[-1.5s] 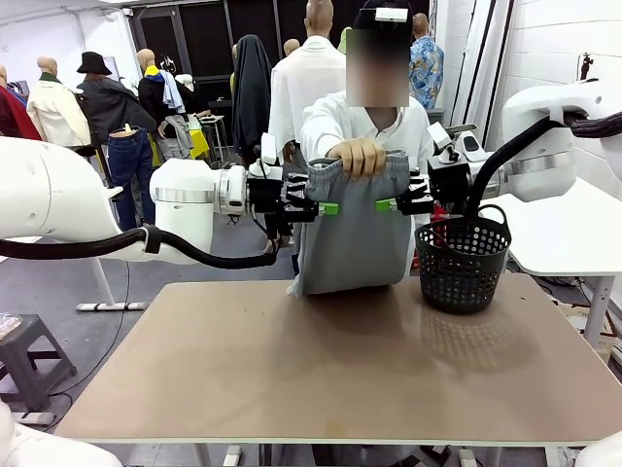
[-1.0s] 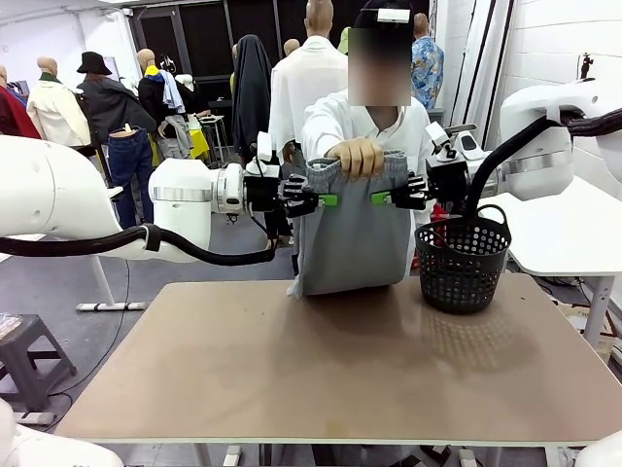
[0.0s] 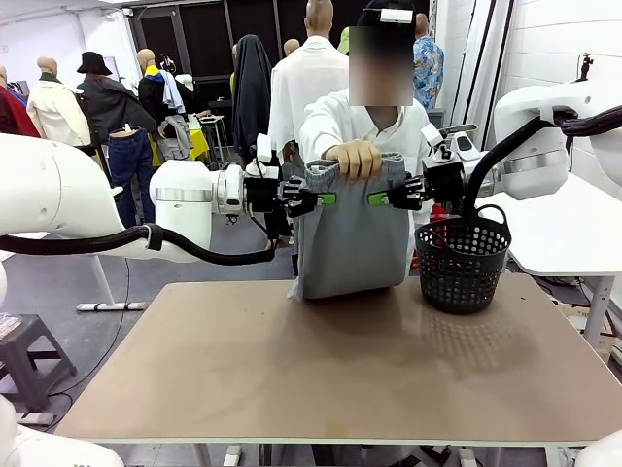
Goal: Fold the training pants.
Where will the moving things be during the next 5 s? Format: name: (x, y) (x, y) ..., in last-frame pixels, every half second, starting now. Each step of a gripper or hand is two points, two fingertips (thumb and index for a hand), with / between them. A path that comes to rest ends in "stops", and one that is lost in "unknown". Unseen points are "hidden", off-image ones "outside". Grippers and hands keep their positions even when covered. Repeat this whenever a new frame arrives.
hand on the left: (363, 169)/(376, 174) (343, 197)/(351, 205) (323, 225)/(325, 235) (303, 253)/(299, 266) (305, 271)/(304, 282) (310, 273)/(311, 284) (311, 234)/(312, 244) (311, 194)/(313, 204) (313, 162)/(314, 170) (317, 162)/(316, 166) (314, 179)/(317, 186)
hand on the right: outside outside outside outside outside outside outside outside (368, 163)/(366, 169) (364, 159)/(361, 157) (375, 174)/(371, 178)

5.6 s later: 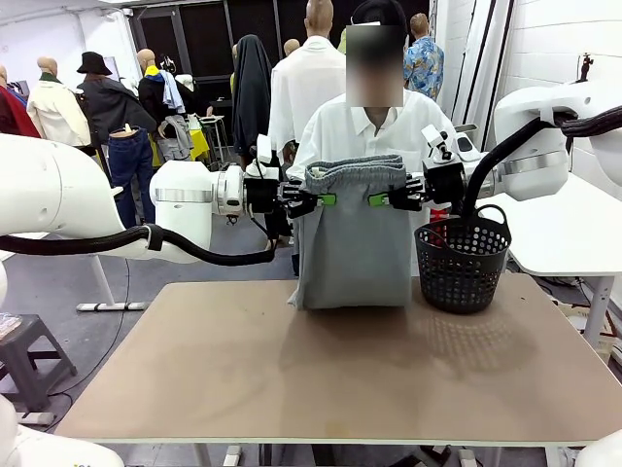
grey training pants: (353, 233) (353, 235) (353, 239) (353, 238) (353, 240) stops
hand on the left: (316, 202)/(321, 210) (315, 199)/(320, 207) (311, 183)/(316, 190) (311, 167)/(312, 173) (311, 157)/(307, 165) (310, 155)/(305, 167) (316, 157)/(316, 162) (336, 161)/(360, 158) (355, 164)/(371, 172) stops
hand on the right: (388, 198)/(384, 206) (388, 197)/(384, 204) (385, 178)/(381, 185) (382, 160)/(377, 165) (379, 149)/(374, 154) (377, 151)/(374, 160) (372, 154)/(378, 178) (371, 148)/(376, 176) (377, 145)/(381, 168) (403, 132)/(403, 130) outside

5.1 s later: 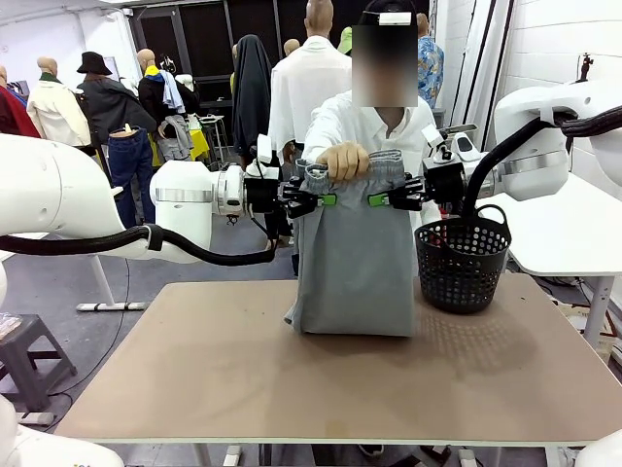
left gripper: (336, 199)/(335, 197) (336, 199)/(335, 197) (336, 199)/(335, 197) (336, 201)/(335, 194) (334, 203)/(333, 191) (331, 208)/(329, 184) (328, 209)/(327, 181) (324, 211)/(322, 182) (321, 210)/(319, 180) (319, 207)/(316, 178) (317, 201)/(314, 174)
right gripper: (368, 200)/(368, 197) (368, 200)/(368, 197) (368, 200)/(368, 197) (369, 202)/(369, 195) (371, 204)/(369, 192) (377, 207)/(373, 184) (379, 206)/(375, 179) (387, 203)/(383, 176) (393, 201)/(390, 175) (396, 197)/(393, 174) (396, 196)/(393, 173)

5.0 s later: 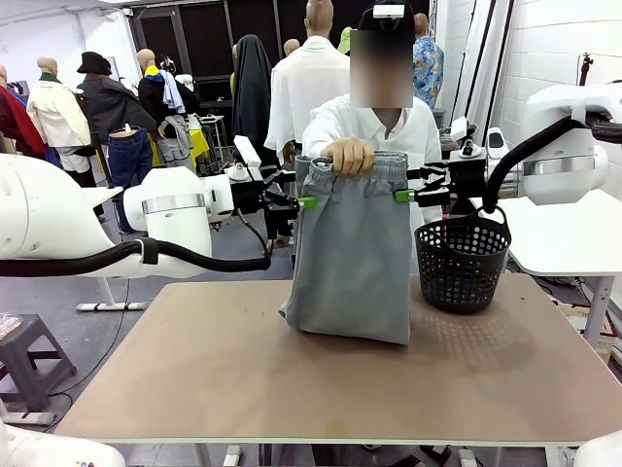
left gripper: (317, 201)/(314, 174) (315, 200)/(313, 173) (318, 205)/(315, 177) (318, 211)/(317, 182) (320, 211)/(319, 182) (323, 214)/(323, 185) (332, 212)/(331, 183) (343, 208)/(341, 182) (349, 205)/(347, 187) (350, 199)/(348, 192) (351, 199)/(350, 195)
right gripper: (396, 196)/(393, 173) (395, 195)/(392, 173) (393, 200)/(391, 176) (394, 205)/(391, 178) (397, 204)/(393, 178) (392, 208)/(388, 180) (386, 209)/(382, 182) (377, 208)/(375, 183) (372, 207)/(371, 190) (369, 205)/(368, 198) (368, 202)/(368, 198)

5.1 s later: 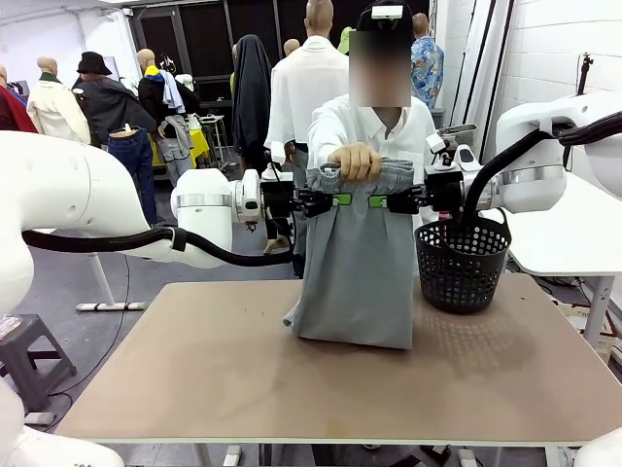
black perforated basket: (462, 263) (462, 263) (462, 263) (462, 263) (462, 263) (462, 263) (462, 263) (462, 263) (462, 263) (464, 258) (475, 226)
hand on the left: (365, 170)/(377, 175) (365, 172)/(377, 176) (367, 169)/(379, 175) (377, 148)/(382, 130) (339, 182)/(347, 176) outside outside outside outside outside outside
hand on the right: outside outside outside outside outside outside outside outside outside (442, 217)/(453, 222) (453, 193)/(462, 203)

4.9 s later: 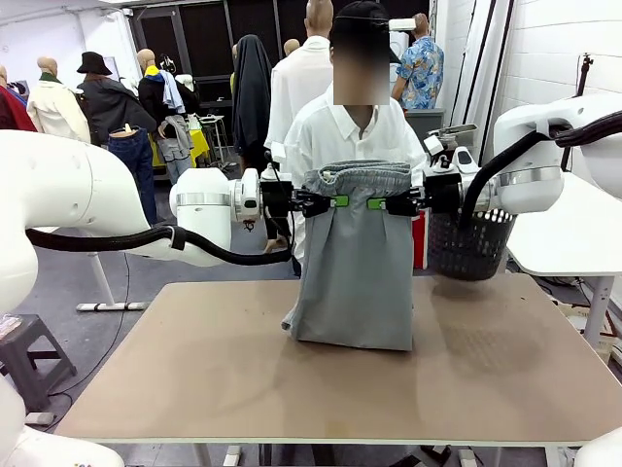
grey training pants: (355, 256) (347, 244) (345, 233) (344, 233) (344, 229) (343, 214) (342, 214) (343, 232) (345, 251) (344, 259) (344, 260)
black perforated basket: (469, 235) (499, 187) (522, 178) (525, 192) stops
left gripper: (348, 200)/(347, 197) (338, 186)/(337, 183) (334, 167)/(333, 164) (334, 167)/(333, 164) (334, 163)/(333, 160) (333, 150)/(332, 147) (334, 156)/(333, 153) (335, 180)/(334, 177) (335, 207)/(334, 204) (333, 219)/(332, 216) (333, 220)/(332, 217)
right gripper: (366, 203)/(366, 200) (358, 189)/(358, 186) (354, 168)/(354, 165) (353, 168)/(353, 165) (352, 164)/(352, 161) (350, 151)/(350, 148) (348, 156)/(348, 153) (348, 180)/(348, 177) (350, 207)/(350, 205) (350, 220)/(350, 217) (351, 221)/(351, 218)
hand on the right: (447, 199)/(457, 209) (475, 167)/(482, 180) (491, 168)/(493, 182) (495, 174)/(498, 187) (491, 182)/(489, 193) outside outside (445, 234)/(437, 254) outside outside outside

